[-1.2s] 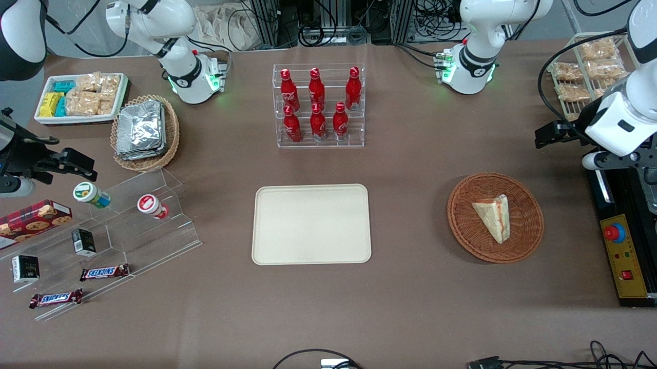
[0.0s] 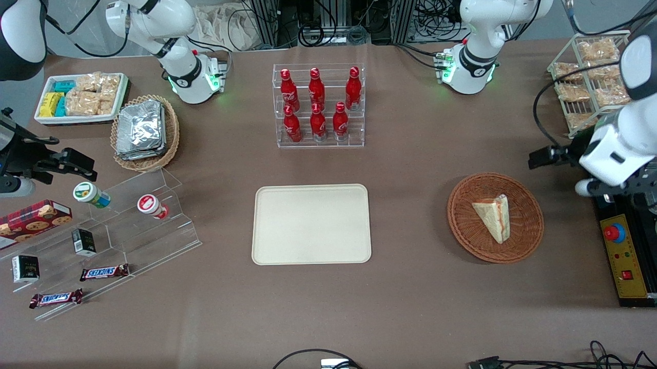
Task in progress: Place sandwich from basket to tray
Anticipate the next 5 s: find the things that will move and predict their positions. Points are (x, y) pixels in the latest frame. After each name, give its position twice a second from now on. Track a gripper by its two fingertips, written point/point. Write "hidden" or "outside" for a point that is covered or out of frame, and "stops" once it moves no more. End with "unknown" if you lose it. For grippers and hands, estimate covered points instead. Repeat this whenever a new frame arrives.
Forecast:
triangular sandwich: (494, 217) (494, 217) (494, 217) (493, 218) (492, 219) (447, 217) (412, 215) hidden hidden (356, 231) (356, 231)
gripper: (531, 167)/(568, 164) (527, 204)/(557, 195) (498, 224)/(523, 212) (485, 221)/(507, 210) (488, 220)/(497, 216) (467, 210)/(475, 209) (394, 217)/(401, 218) (357, 224)/(363, 225) (351, 227)/(365, 229) (353, 237)/(384, 239) (477, 192)/(517, 191)

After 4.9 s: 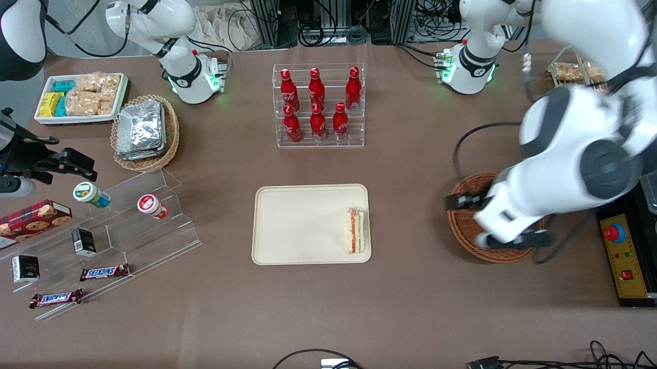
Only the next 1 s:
gripper: (451, 207)/(489, 205) (530, 159)/(572, 154) (545, 160)/(586, 157)

